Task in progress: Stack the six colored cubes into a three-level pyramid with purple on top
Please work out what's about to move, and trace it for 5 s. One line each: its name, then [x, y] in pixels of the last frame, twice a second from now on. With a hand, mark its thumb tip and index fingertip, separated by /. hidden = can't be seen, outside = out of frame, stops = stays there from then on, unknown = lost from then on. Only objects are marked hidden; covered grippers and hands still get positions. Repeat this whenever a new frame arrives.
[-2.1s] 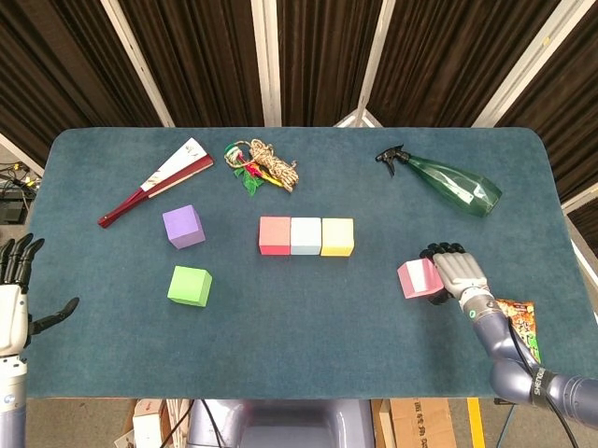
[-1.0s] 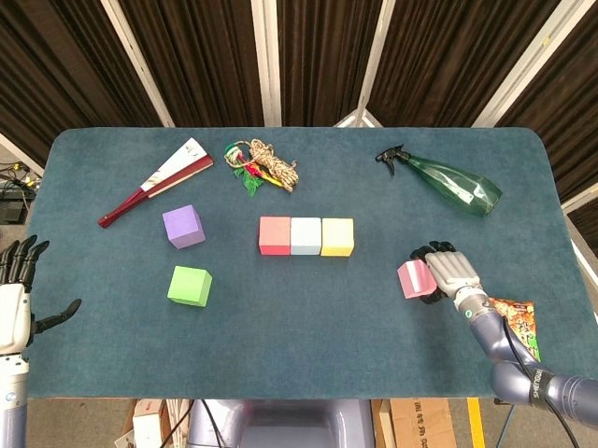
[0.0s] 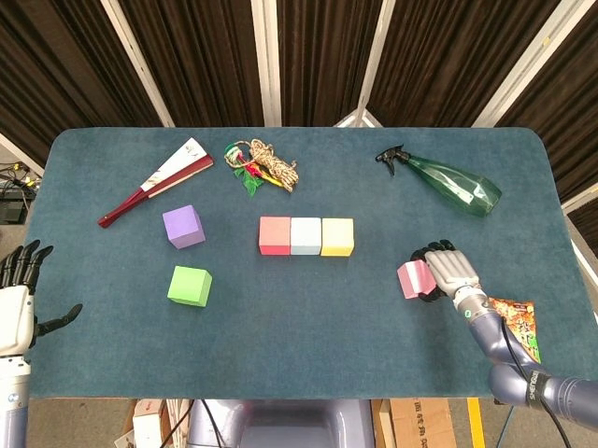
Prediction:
pink cube: [420, 278] [418, 277] [416, 252] [384, 221] [343, 220] [330, 219] [322, 220] [319, 221] stops
left robot hand: [81, 305]/[52, 247] [82, 306]/[54, 248] [77, 304]/[46, 246] [68, 300]/[35, 243] [66, 299]/[30, 242] stops
right robot hand: [419, 295]/[411, 259] [416, 294]/[409, 258] [415, 271]/[408, 231] [380, 240]/[377, 196] [338, 239]/[336, 195] [323, 237]/[323, 195] [314, 236]/[316, 195] [311, 237]/[313, 197] stops

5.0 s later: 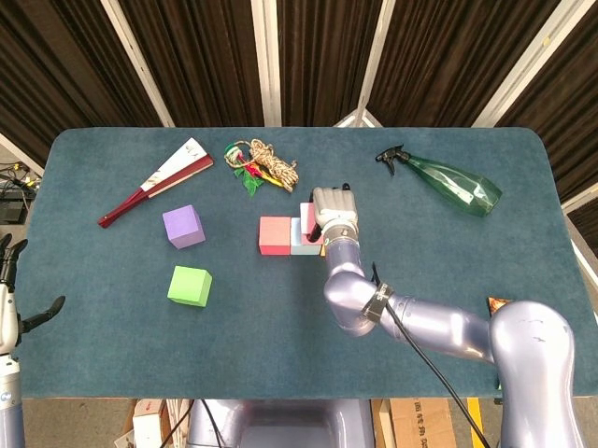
right robot hand: [310, 239]/[311, 200] [313, 239]/[315, 200] [315, 240]/[316, 200] [315, 241]/[316, 201] [315, 241]/[316, 201] [315, 241]/[316, 200] [316, 242]/[317, 199] [318, 242]/[318, 197] [319, 248]/[319, 192] [367, 242]/[369, 178] [396, 268]/[395, 204]

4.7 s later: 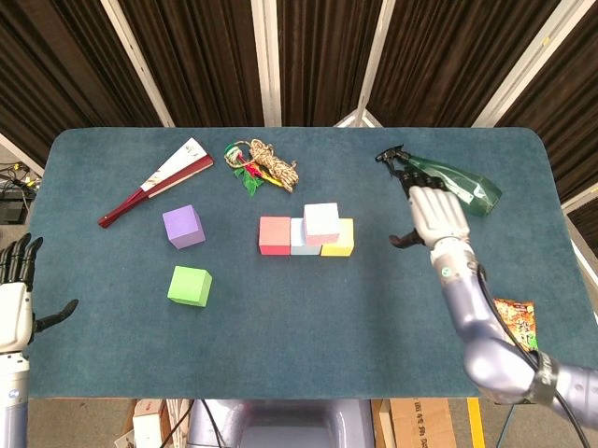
left robot hand: [77, 301]/[42, 238] [72, 299]/[36, 237] [75, 300]/[46, 234] [100, 296]/[95, 225] [128, 307]/[139, 239] [161, 311]/[178, 248] [177, 307]/[196, 251] [185, 303]/[202, 259] [188, 300]/[202, 262] [184, 303]/[201, 262] [183, 301]/[201, 261]
right robot hand: [391, 238]/[394, 172] [399, 288]/[395, 226] [396, 302]/[393, 243] [416, 298]/[420, 233] [453, 331]/[466, 271] [455, 336]/[469, 276] stops

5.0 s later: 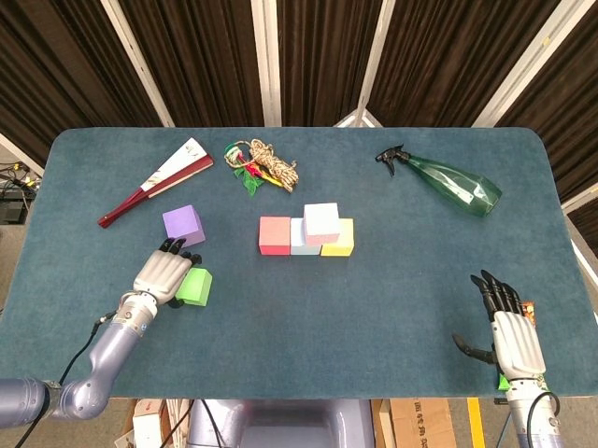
green cube: [190, 286] [190, 286] [192, 286] [192, 276] [207, 229] [235, 201] [249, 205] [257, 209] [266, 215] [273, 215] [276, 217]
left robot hand: [183, 301]/[201, 261] [181, 302]/[197, 264] [183, 301]/[199, 264] [184, 292]/[198, 254] [199, 245]/[211, 204] [225, 217]/[235, 174] [241, 220]/[252, 180] [249, 224]/[260, 184] [258, 230]/[269, 190] [266, 230]/[276, 191] [269, 232]/[280, 193]
right robot hand: [453, 334]/[471, 275] [454, 334]/[473, 275] [456, 334]/[475, 274] [461, 331]/[482, 273] [469, 328]/[491, 271] [473, 326]/[498, 270] [475, 325]/[500, 268] [476, 326]/[501, 268] [477, 325]/[503, 267] stops

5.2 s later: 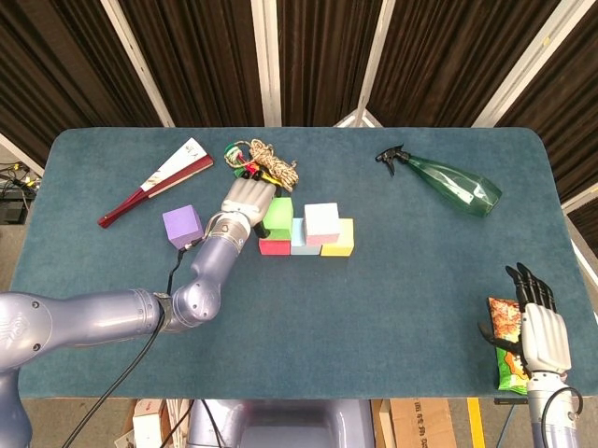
green cube: [275, 218] [278, 219] [283, 218] [285, 221] stops
left robot hand: [268, 232]/[279, 194] [271, 233]/[282, 195] [274, 233]/[287, 195] [277, 235]/[289, 197] [280, 237]/[293, 198] [280, 238]/[292, 199] [279, 238]/[292, 199] [279, 238]/[292, 199] [279, 239]/[292, 199] [277, 241]/[293, 192] [272, 238]/[288, 182]

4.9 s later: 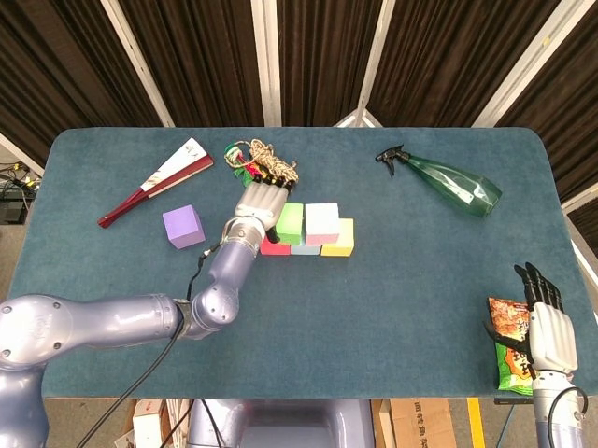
left robot hand: [277, 241]/[293, 185] [251, 228]/[265, 169] [232, 246]/[252, 189] [227, 264]/[248, 208] [231, 268]/[252, 212] [228, 270]/[248, 213] [225, 270]/[244, 212] [224, 268]/[242, 210] [224, 270]/[242, 212] stops
right robot hand: [485, 322]/[515, 266] [482, 322]/[511, 267] [479, 322]/[507, 267] [478, 323]/[505, 268] [475, 320]/[497, 265] [456, 314]/[467, 258] [426, 310]/[430, 254] [399, 308]/[400, 253] [378, 297]/[378, 243] [362, 291]/[361, 238] [358, 287]/[359, 234]

